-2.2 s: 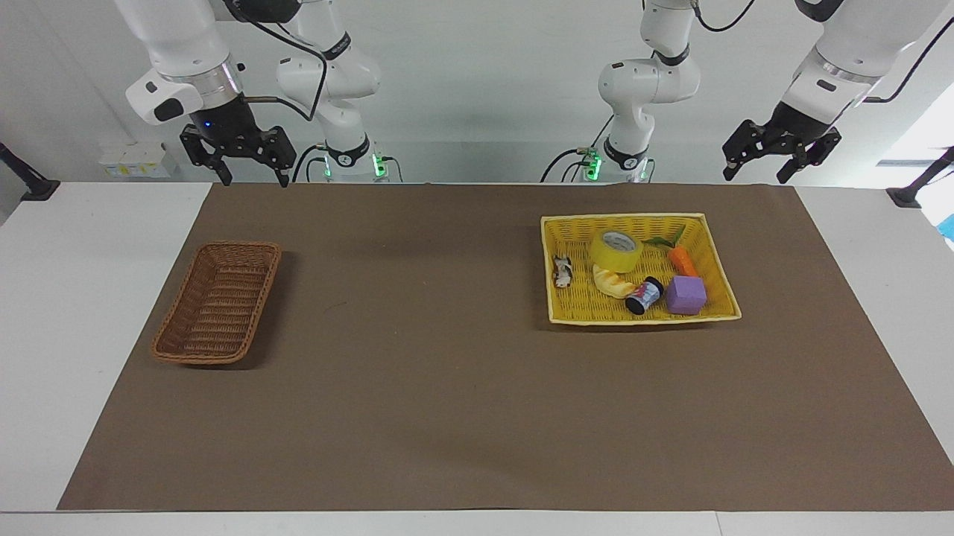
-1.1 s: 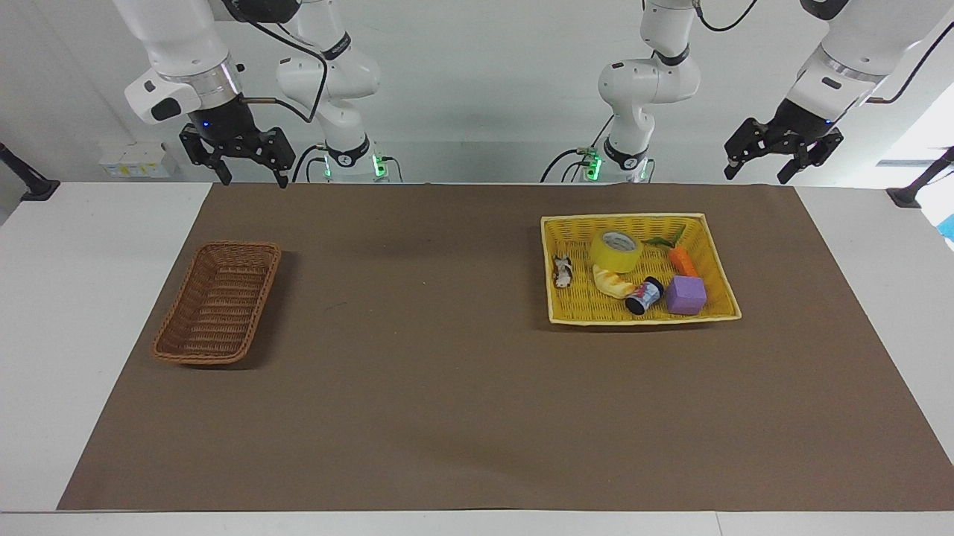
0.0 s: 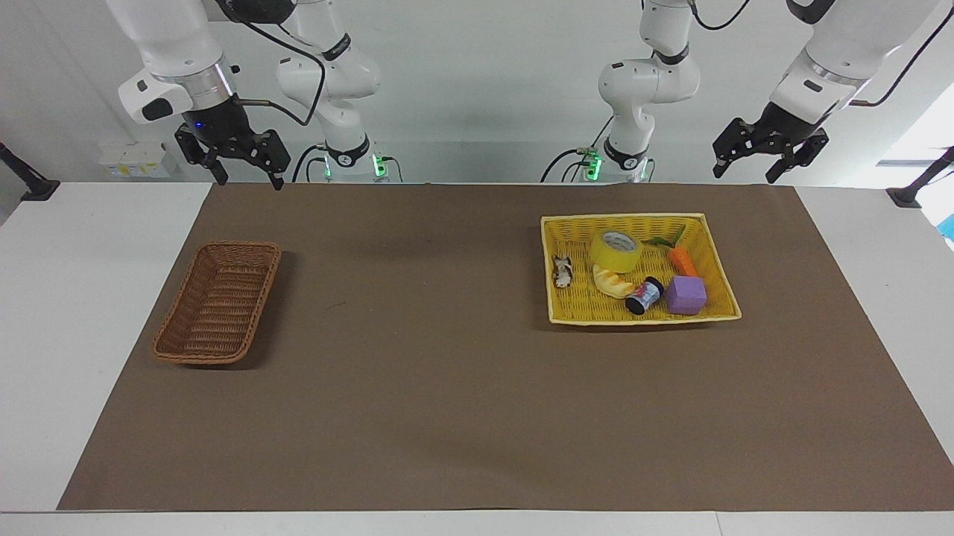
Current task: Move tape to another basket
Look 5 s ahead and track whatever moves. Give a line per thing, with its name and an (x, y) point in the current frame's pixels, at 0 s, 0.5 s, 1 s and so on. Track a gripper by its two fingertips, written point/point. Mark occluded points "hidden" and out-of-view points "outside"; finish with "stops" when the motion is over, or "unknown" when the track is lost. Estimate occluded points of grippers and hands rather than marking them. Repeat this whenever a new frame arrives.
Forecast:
yellow tape roll: (616, 250) (616, 250) (616, 250) (616, 250) (616, 250) (618, 243) (624, 230) (634, 205) (578, 201) (538, 205) (511, 195)
robot's left gripper: (720, 174)/(769, 179) (693, 186)/(740, 193) (668, 219)/(711, 228) (641, 235)/(681, 244) (619, 253)/(653, 263) (622, 265)/(632, 268) (634, 245)/(643, 248) (650, 215)/(661, 217) (580, 215)/(591, 216) (537, 221)/(547, 222) (512, 209)/(521, 210)
robot's right gripper: (226, 181)/(278, 186) (226, 181)/(278, 186) (226, 181)/(278, 186) (226, 181)/(278, 186) (226, 181)/(278, 186) (226, 181)/(278, 186) (226, 181)/(277, 186) (260, 184)/(302, 180) (324, 194)/(362, 181) (363, 205)/(394, 188) (393, 211)/(427, 192)

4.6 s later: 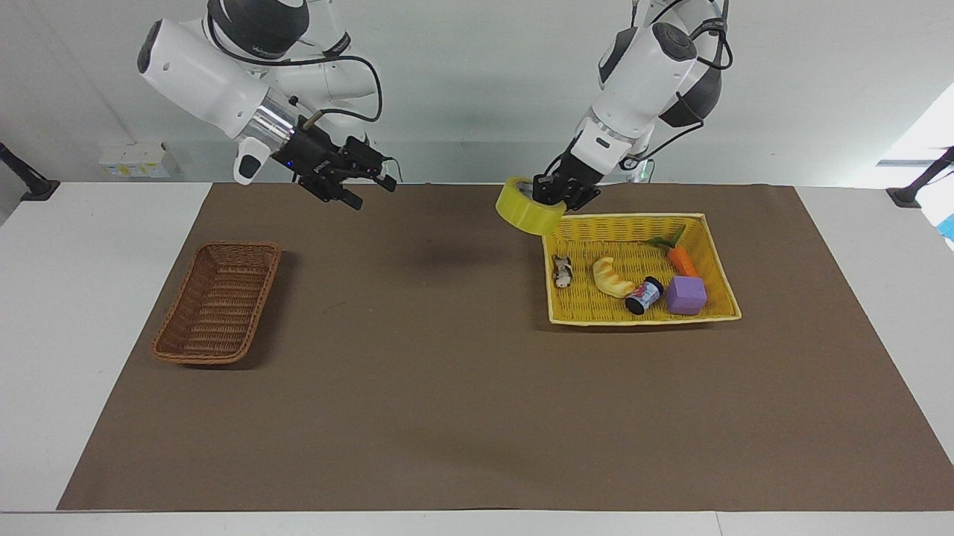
yellow tape roll: (531, 207) (505, 194) (485, 198) (477, 195) (469, 195) (465, 195) (461, 191) (458, 189) (456, 186) (454, 183) (396, 184)
robot's left gripper: (529, 217)/(538, 217) (508, 213)/(518, 213) (493, 210)/(503, 210) (484, 206)/(493, 206) (476, 209)/(486, 209) (475, 208)/(484, 208) (472, 205)/(482, 205) (463, 200)/(487, 201) (460, 191)/(498, 191) (489, 153)/(527, 154) (501, 154)/(539, 152)
robot's right gripper: (370, 207)/(402, 190) (396, 210)/(430, 191) (424, 204)/(459, 182) (423, 197)/(458, 174) (429, 195)/(463, 172) (430, 196)/(462, 175) (438, 195)/(460, 181) (447, 193)/(452, 190) (447, 191)/(447, 191) (446, 191)/(446, 191) (403, 194)/(403, 194)

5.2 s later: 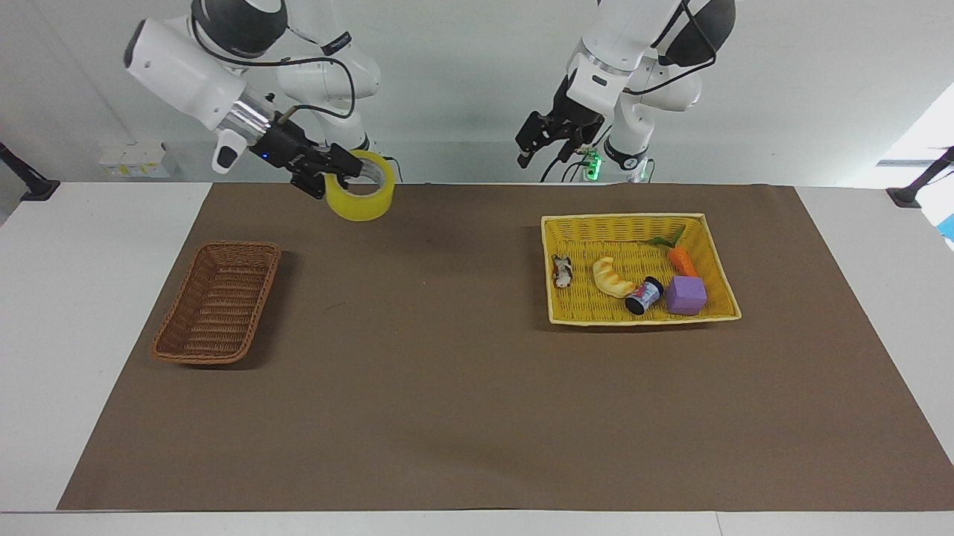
yellow tape roll: (359, 186) (261, 188) (216, 227) (221, 271) (224, 276) (230, 280) (230, 282) (224, 290) stops
robot's left gripper: (520, 164)/(557, 159) (617, 187)/(656, 182) (712, 192)/(757, 192) (735, 187)/(787, 187) (752, 195)/(808, 195) stops
robot's right gripper: (363, 195)/(363, 195) (261, 196)/(261, 196) (210, 254)/(210, 254) (220, 276)/(220, 276) (221, 282)/(221, 282) (228, 284)/(229, 284) (218, 286)/(236, 281) (193, 290)/(221, 283) (183, 291)/(221, 280) (195, 279)/(239, 273) (239, 259)/(284, 260)

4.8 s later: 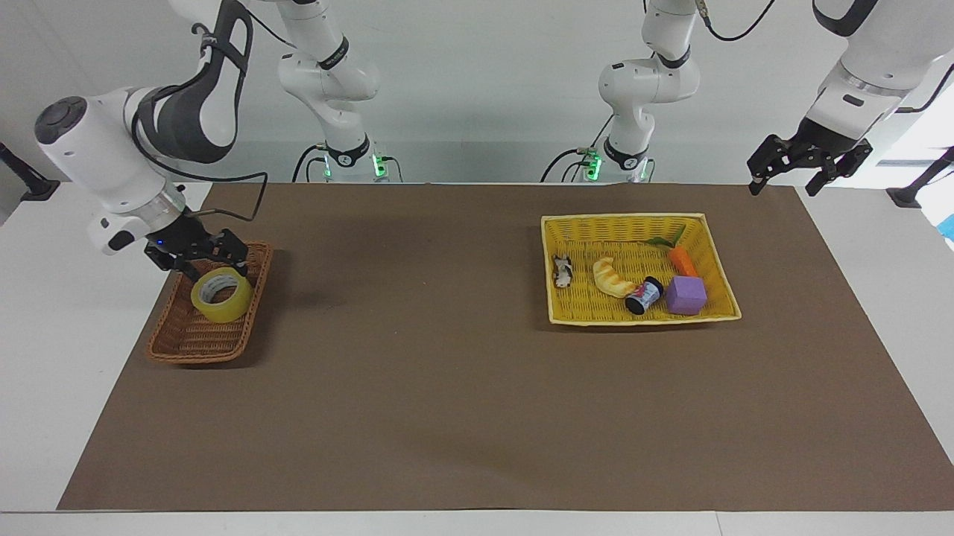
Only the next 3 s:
robot's right gripper: (225, 268)/(269, 267) (230, 237)/(276, 241) (193, 182)/(243, 191) (221, 167)/(270, 177) (208, 163)/(258, 170) (210, 154)/(262, 159) (211, 156)/(263, 159)

